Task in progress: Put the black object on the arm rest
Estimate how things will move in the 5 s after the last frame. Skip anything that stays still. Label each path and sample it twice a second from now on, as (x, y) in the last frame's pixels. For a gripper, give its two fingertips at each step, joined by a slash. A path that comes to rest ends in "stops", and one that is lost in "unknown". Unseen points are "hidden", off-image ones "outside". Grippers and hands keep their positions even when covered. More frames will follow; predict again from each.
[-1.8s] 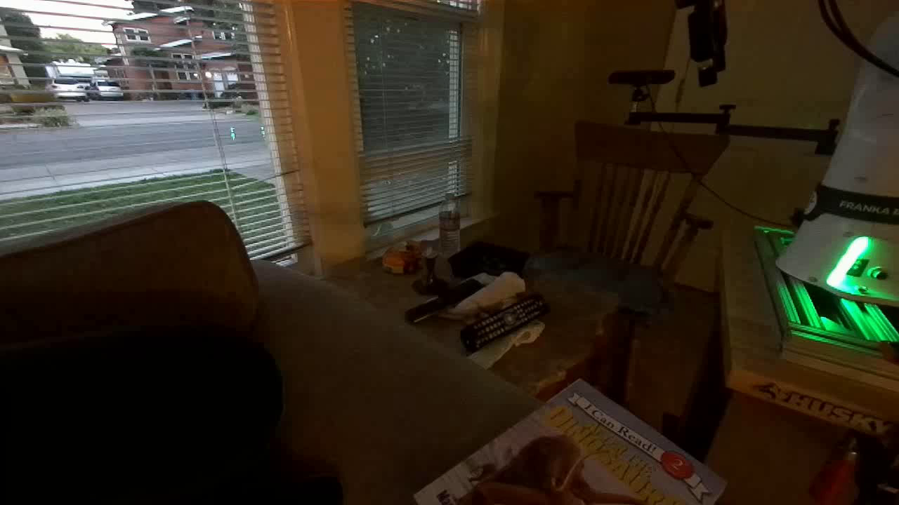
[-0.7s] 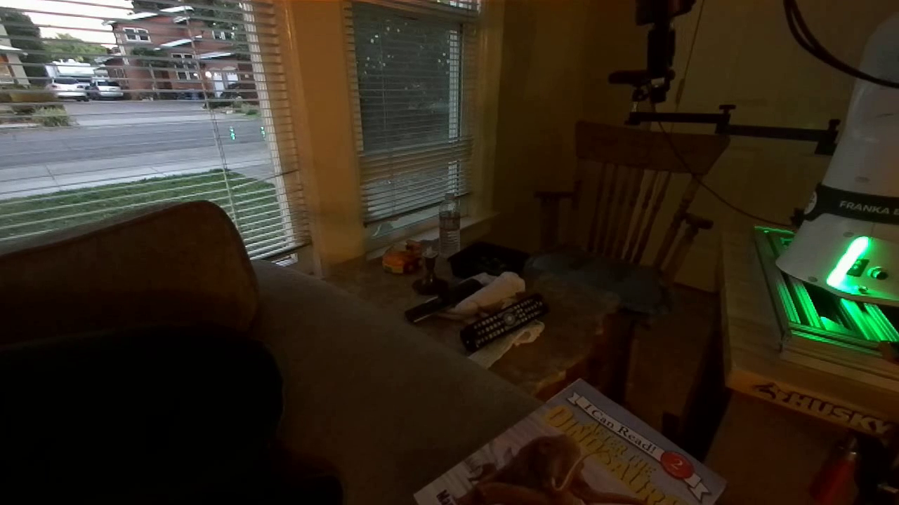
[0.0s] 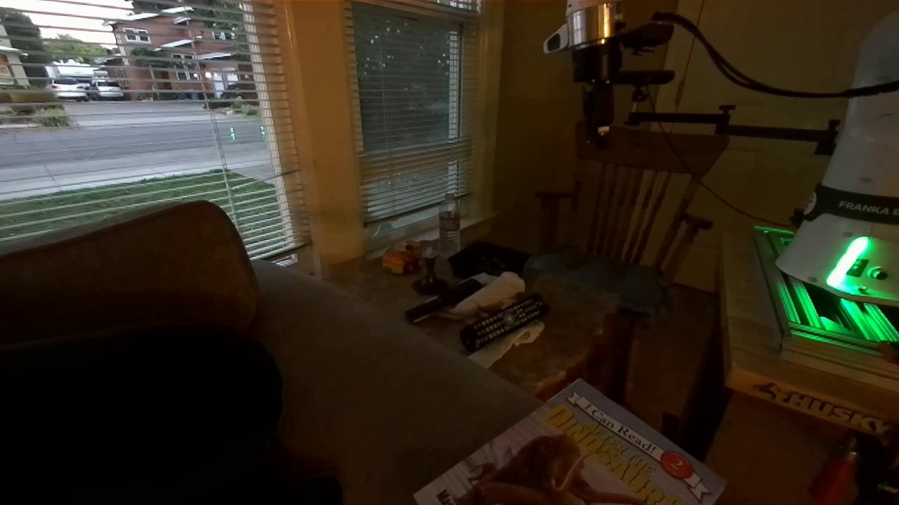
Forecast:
gripper: (594, 142)/(601, 148) (591, 136)/(599, 143) (545, 176)/(554, 184) (499, 216)/(513, 222) (479, 223)/(492, 232) (474, 233)/(487, 241) (452, 256)/(468, 265) (444, 270)/(464, 279) (440, 283)/(461, 292) (434, 291)/(456, 301) (437, 296)/(457, 305)

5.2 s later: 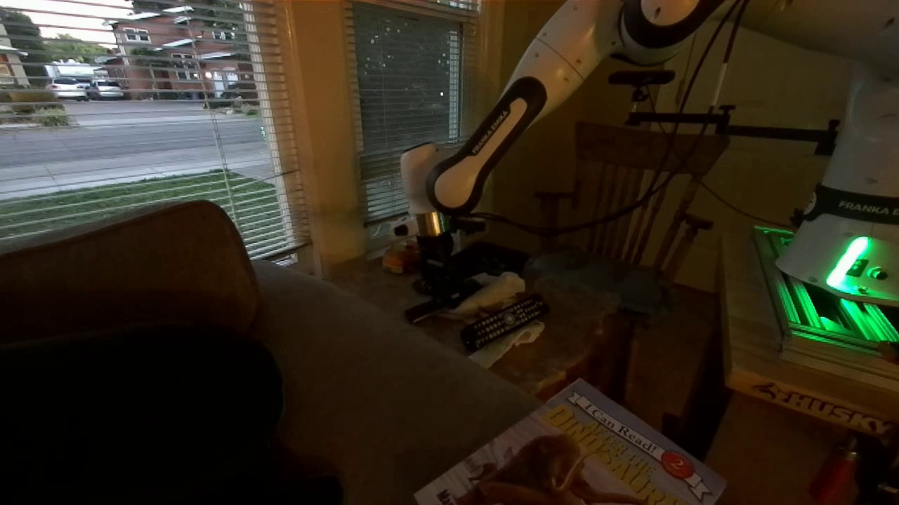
slim black remote control: (442, 300) (436, 296) (416, 265) (396, 231) (375, 257) (384, 301) (375, 340) stops
gripper: (439, 299)/(454, 306) (434, 297)/(447, 303) (410, 262)/(424, 268) (391, 231)/(409, 237) (370, 258)/(397, 264) (369, 305)/(405, 308) (354, 326)/(393, 327) (329, 319)/(393, 322) (342, 291)/(407, 294) (332, 256)/(386, 270) (308, 221)/(344, 246)

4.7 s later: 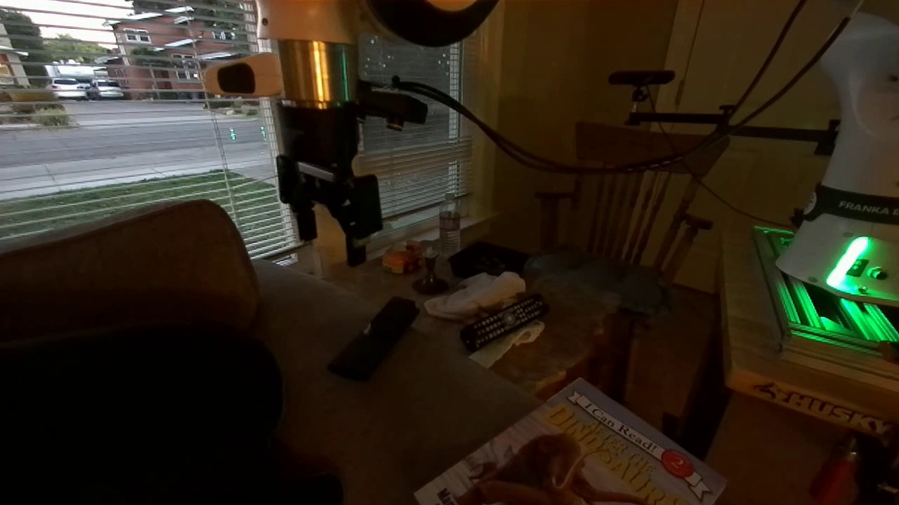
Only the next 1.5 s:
gripper: (312, 240)/(356, 262) (326, 191)/(362, 210) (369, 146)/(401, 149) (374, 151)/(407, 153)

